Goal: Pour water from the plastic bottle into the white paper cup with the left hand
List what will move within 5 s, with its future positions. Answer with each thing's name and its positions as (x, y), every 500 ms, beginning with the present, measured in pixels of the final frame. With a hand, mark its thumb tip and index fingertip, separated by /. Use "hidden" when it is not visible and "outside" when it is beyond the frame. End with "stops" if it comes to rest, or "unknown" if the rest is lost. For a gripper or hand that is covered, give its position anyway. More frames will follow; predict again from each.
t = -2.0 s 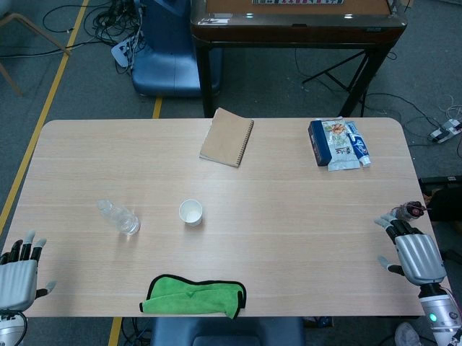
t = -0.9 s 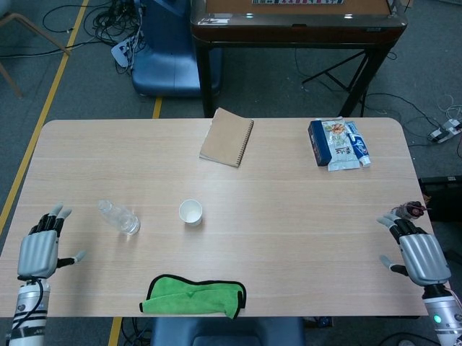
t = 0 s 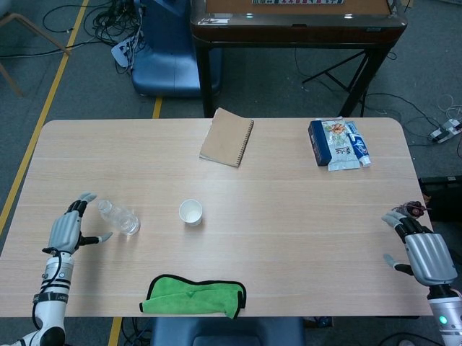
clear plastic bottle: (121, 218) (121, 218) (121, 218) (122, 218) (124, 218) (128, 219) (130, 219) (132, 220) stops
left robot hand: (111, 234)/(96, 195) (123, 233)/(109, 197) (129, 231)/(115, 196) (132, 229)/(119, 195) (137, 230)/(123, 196) (140, 230)/(128, 197) (142, 228)/(132, 198) (143, 228)/(137, 204) (143, 228)/(138, 207) stops

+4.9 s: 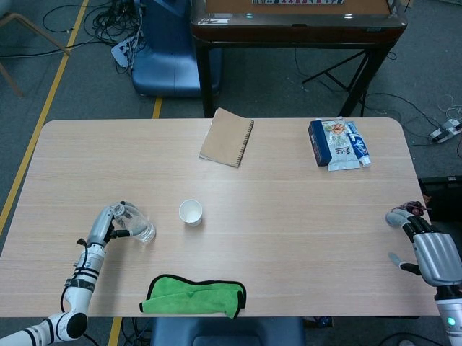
clear plastic bottle: (134, 222) (135, 221) (130, 215) (131, 212) (136, 209) (140, 205) (142, 203) (141, 201) (141, 200) (144, 200) (146, 199)
left robot hand: (145, 228)/(138, 210) (147, 227)/(140, 208) (142, 223)/(134, 204) (141, 221)/(135, 203) (142, 220)/(142, 203) (144, 216)/(147, 203) (147, 214)/(152, 201) (147, 214)/(154, 202) (149, 214)/(155, 202) (153, 213)/(160, 201) (156, 213)/(162, 201)

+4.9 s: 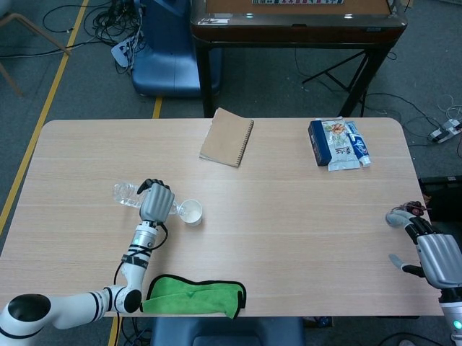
clear plastic bottle: (147, 200) (145, 198) (147, 198) (151, 201) (154, 203) (146, 200) (135, 198) (123, 199) (116, 204) (118, 209) (117, 211)
left robot hand: (156, 213)/(162, 201) (156, 213)/(162, 200) (157, 213)/(164, 200) (158, 214)/(164, 200) (158, 214)/(162, 198) (156, 210)/(150, 192) (147, 206)/(138, 188) (137, 204)/(125, 187) (130, 208)/(118, 192) (131, 211)/(119, 196) (128, 214)/(118, 196)

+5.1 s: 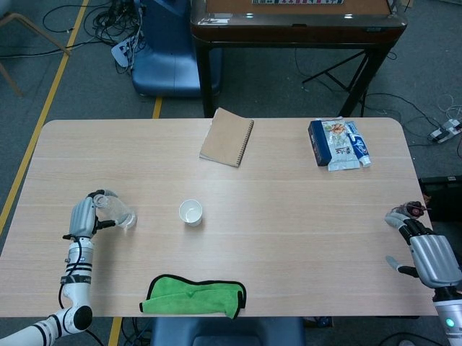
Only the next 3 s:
left robot hand: (128, 215)/(118, 196) (125, 218)/(103, 181) (119, 226)/(97, 187) (103, 242)/(87, 197) (81, 257)/(75, 219) (77, 271)/(75, 236) (75, 275)/(75, 241)
right robot hand: (386, 257)/(385, 218) (385, 257)/(384, 219) (384, 258)/(382, 221) (383, 258)/(381, 221) (382, 259)/(378, 222) stops

